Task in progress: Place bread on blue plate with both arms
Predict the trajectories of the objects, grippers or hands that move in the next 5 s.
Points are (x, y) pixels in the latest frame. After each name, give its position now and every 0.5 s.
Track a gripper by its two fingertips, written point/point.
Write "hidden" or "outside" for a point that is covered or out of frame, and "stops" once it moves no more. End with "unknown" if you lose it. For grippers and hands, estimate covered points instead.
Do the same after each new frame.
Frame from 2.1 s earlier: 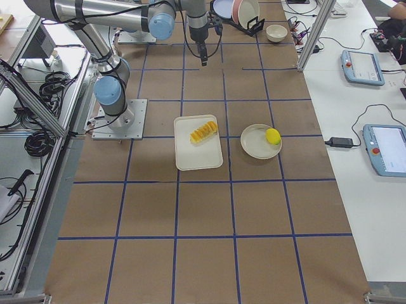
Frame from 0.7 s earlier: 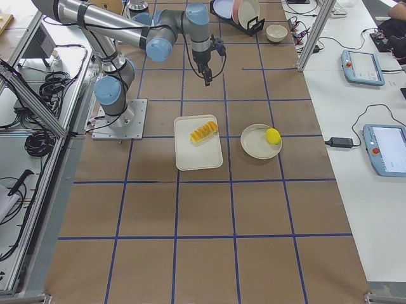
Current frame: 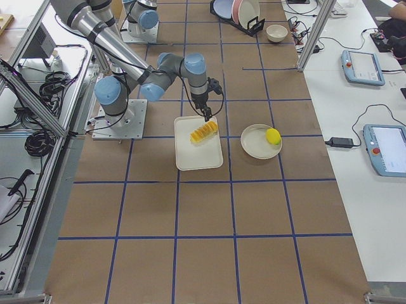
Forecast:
ridged yellow bread: (204, 132) (204, 132) (204, 132) (205, 130) (206, 117) (207, 94) (203, 71) (199, 62) stops
blue plate: (225, 7) (225, 7) (225, 7) (225, 7) (225, 7) (225, 6) (224, 3) (221, 1) hidden (217, 6) (219, 18)
robot's left gripper: outside outside (223, 2)/(225, 3) (224, 5)/(225, 5) (225, 3)/(226, 3) outside outside outside outside outside (223, 13)/(222, 13)
robot's right gripper: (199, 111)/(207, 122) (198, 121)/(207, 133) (198, 126)/(205, 137) (202, 129)/(206, 136) (208, 123)/(208, 125) (207, 96)/(208, 97) (201, 68)/(202, 69) (198, 62)/(198, 63) stops

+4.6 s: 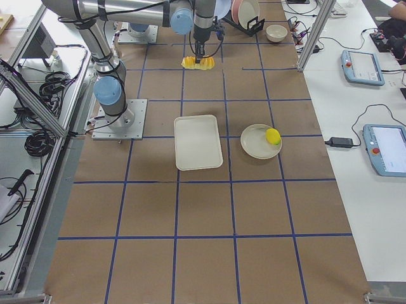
ridged yellow bread: (198, 63) (198, 63) (198, 64) (198, 64) (197, 64) (197, 65) (199, 64) (208, 64) (216, 63) stops
blue plate: (217, 6) (220, 21) (223, 35) (225, 49) (226, 55) (226, 62) (226, 68) stops
robot's left gripper: outside (224, 16)/(224, 16) (228, 34)/(228, 34) (225, 43)/(225, 43) (226, 50)/(226, 49) (225, 55)/(225, 55) (226, 52)/(228, 52) (224, 29)/(226, 33) (215, 1)/(216, 9) outside outside
robot's right gripper: (197, 63)/(198, 64) (197, 64)/(197, 65) (198, 63)/(198, 65) (197, 64)/(197, 65) (197, 64)/(197, 65) (196, 64)/(197, 66) (198, 64)/(199, 66) (215, 60)/(216, 61) (222, 57)/(223, 59) (222, 61)/(225, 66) (224, 55)/(229, 64)

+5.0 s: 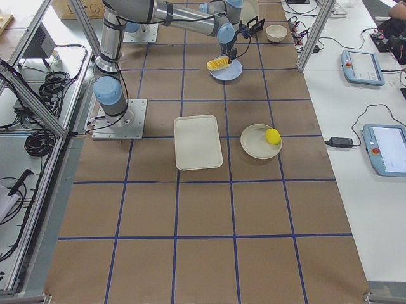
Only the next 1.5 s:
robot's right gripper: (224, 55)/(229, 64) (226, 55)/(230, 66) (211, 50)/(214, 63) (204, 53)/(206, 66)

